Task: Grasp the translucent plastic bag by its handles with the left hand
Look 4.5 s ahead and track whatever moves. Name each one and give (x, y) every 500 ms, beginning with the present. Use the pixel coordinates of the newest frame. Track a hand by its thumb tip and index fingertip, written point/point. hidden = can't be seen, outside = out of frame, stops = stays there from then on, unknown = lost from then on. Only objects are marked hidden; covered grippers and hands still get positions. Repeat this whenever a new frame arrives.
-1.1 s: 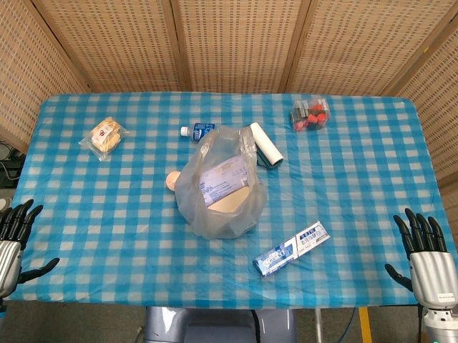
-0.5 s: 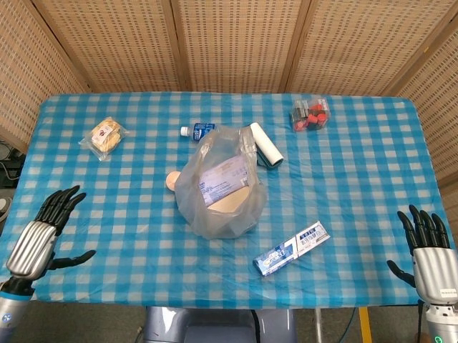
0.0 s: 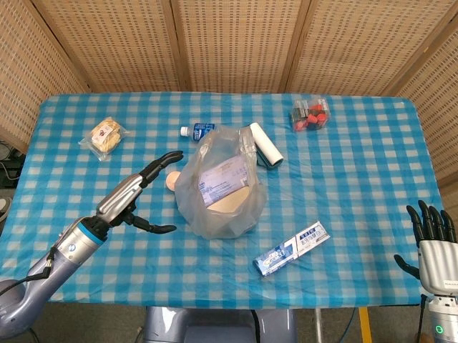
translucent plastic bag: (222, 186) (223, 186) (226, 185) (231, 184) (239, 182) (240, 183) (237, 183) (231, 185) (223, 185) (221, 178)
left robot hand: (176, 228)/(182, 152) (220, 219)/(227, 147) (250, 206)/(255, 142) (273, 189)/(283, 135) (289, 177)/(299, 130) (291, 167)/(302, 142) (286, 161)/(291, 143) (279, 160)/(271, 146) (261, 149)/(250, 141) (237, 144)/(239, 130)

